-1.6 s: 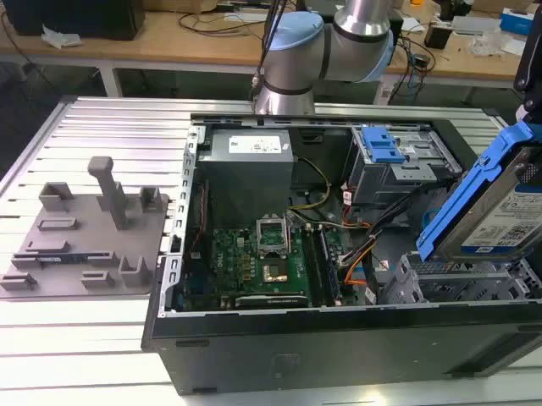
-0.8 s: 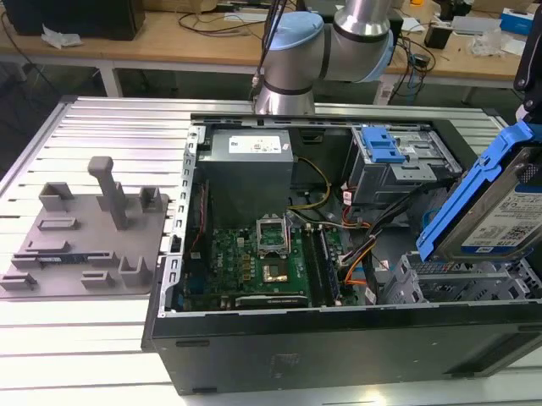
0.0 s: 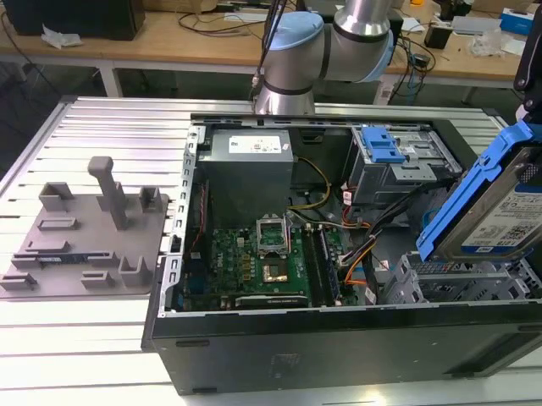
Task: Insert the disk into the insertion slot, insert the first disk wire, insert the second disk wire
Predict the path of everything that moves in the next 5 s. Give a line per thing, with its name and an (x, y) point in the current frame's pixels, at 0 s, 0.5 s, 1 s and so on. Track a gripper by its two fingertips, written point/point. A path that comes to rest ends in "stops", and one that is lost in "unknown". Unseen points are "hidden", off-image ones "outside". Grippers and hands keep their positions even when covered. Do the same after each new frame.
hard disk in blue caddy: (515, 200) (516, 196) (517, 192) (517, 188) (520, 189) (519, 190) (518, 191) (517, 192) (515, 194) stops
gripper: (514, 156)/(533, 179) (509, 149)/(526, 172) (508, 147)/(524, 170) (512, 147)/(529, 171) (517, 148)/(534, 171) (517, 148)/(534, 172) (515, 151)/(532, 174) (511, 153)/(527, 176) (509, 154)/(526, 177) stops

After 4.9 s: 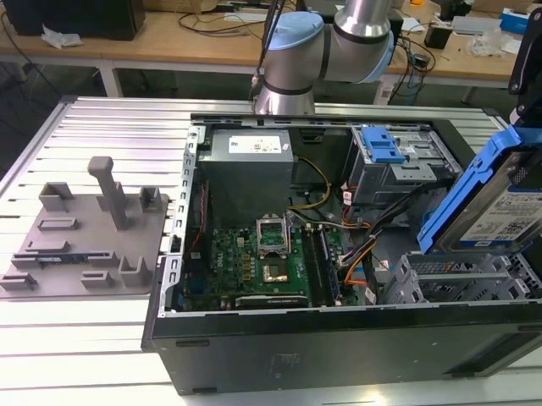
hard disk in blue caddy: (512, 196) (511, 199) (510, 201) (508, 204) (506, 206) (503, 209) (501, 212) (498, 215) (495, 219) (493, 223) (490, 227)
gripper: (508, 157)/(525, 180) (508, 160)/(524, 183) (506, 162)/(523, 185) (505, 164)/(522, 187) (504, 166)/(520, 189) (500, 170)/(516, 193) (497, 173)/(512, 196) (495, 175)/(510, 198) (493, 179)/(508, 202) (491, 183)/(506, 206) (485, 192)/(498, 215)

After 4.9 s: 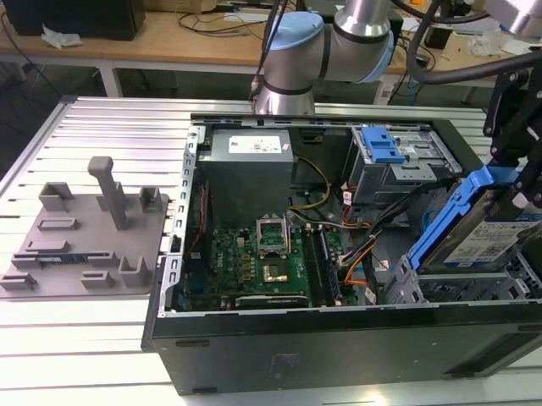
hard disk in blue caddy: (490, 226) (486, 232) (482, 239) (478, 245) (476, 248) (470, 253) (452, 273) (440, 285) stops
gripper: (486, 191)/(500, 214) (480, 199)/(493, 221) (475, 206)/(487, 229) (470, 213)/(482, 235) (467, 218)/(479, 240) (465, 218)/(478, 243) (463, 213)/(481, 247) stops

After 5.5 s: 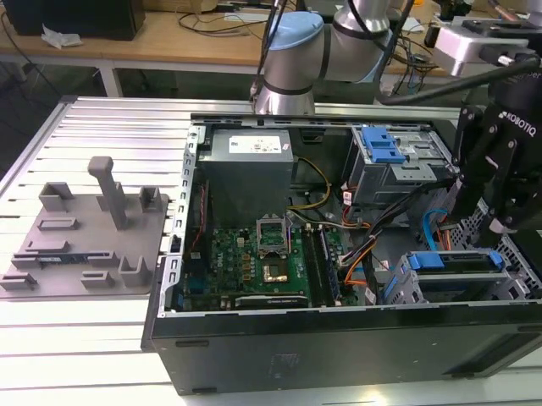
gripper: (461, 213)/(482, 241) (472, 226)/(495, 248) (474, 222)/(491, 235) (470, 212)/(486, 224) (475, 211)/(491, 222) (462, 191)/(476, 200) (477, 189)/(491, 198) (480, 195)/(494, 204) (471, 198)/(484, 207) (458, 202)/(469, 211) (458, 205)/(469, 213)

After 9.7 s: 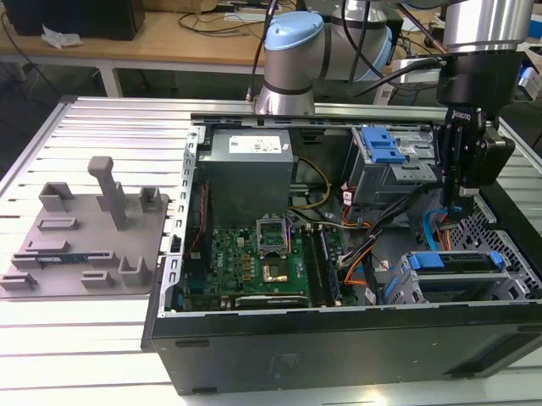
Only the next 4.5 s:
gripper: (453, 205)/(463, 213) (453, 205)/(462, 213) (455, 207)/(460, 211) (456, 208)/(459, 210) (459, 211)/(461, 213) (460, 210)/(462, 213) (459, 210)/(462, 212) (462, 210)/(465, 213) stops

